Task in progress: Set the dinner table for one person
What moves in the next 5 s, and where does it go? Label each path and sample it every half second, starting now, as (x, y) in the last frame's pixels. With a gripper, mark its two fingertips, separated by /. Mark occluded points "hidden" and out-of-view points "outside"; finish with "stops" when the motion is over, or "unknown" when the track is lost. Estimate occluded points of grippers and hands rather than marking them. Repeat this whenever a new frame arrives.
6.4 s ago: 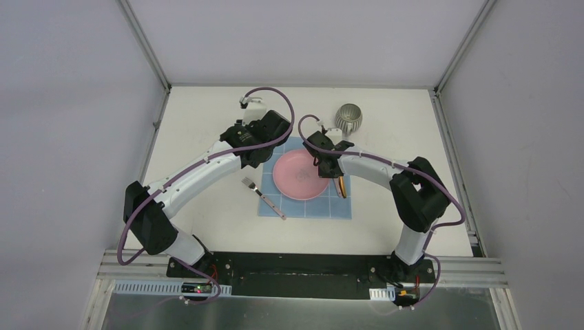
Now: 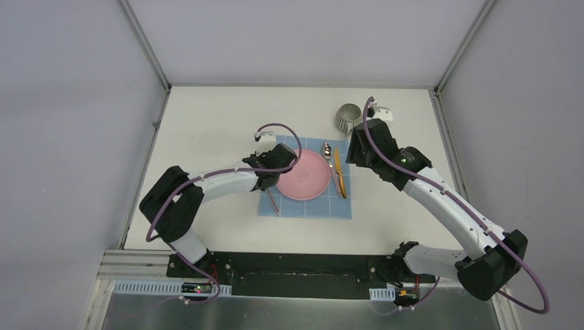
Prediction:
robot's left gripper: (265, 172)/(266, 172) (261, 162)/(263, 162) (277, 156)/(278, 157) (279, 157)/(280, 157) (279, 158)/(280, 158) (277, 157)/(282, 159) (270, 155)/(277, 157) (261, 136)/(270, 137) (273, 148)/(276, 148) (284, 154)/(285, 154) (282, 154)/(283, 154)
robot's right gripper: (350, 153)/(364, 154) (346, 153)/(359, 155) (345, 153)/(359, 155) (345, 153)/(358, 155) (344, 155)/(358, 157) (344, 156)/(358, 157) (344, 157)/(357, 159) (342, 157)/(355, 159) (340, 159)/(353, 161) stops

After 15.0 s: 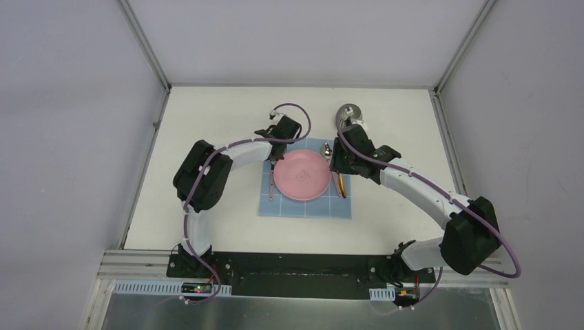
robot's left gripper: (273, 154)/(275, 154) (273, 129)/(274, 129) (268, 147)/(269, 147) (270, 149)/(272, 149) (271, 149)/(272, 149) (271, 150)/(272, 150) (272, 151)/(274, 151) (269, 149)/(271, 149) (263, 125)/(270, 125) (266, 130)/(268, 130) (267, 131)/(268, 131)
robot's right gripper: (331, 166)/(341, 167) (332, 166)/(343, 167) (338, 174)/(338, 174) (342, 174)/(342, 174) (345, 174)/(345, 174) (340, 179)/(340, 179) (339, 187)/(339, 187) (344, 154)/(349, 155) (358, 118)/(370, 122) (351, 124)/(351, 124) (331, 139)/(331, 139)

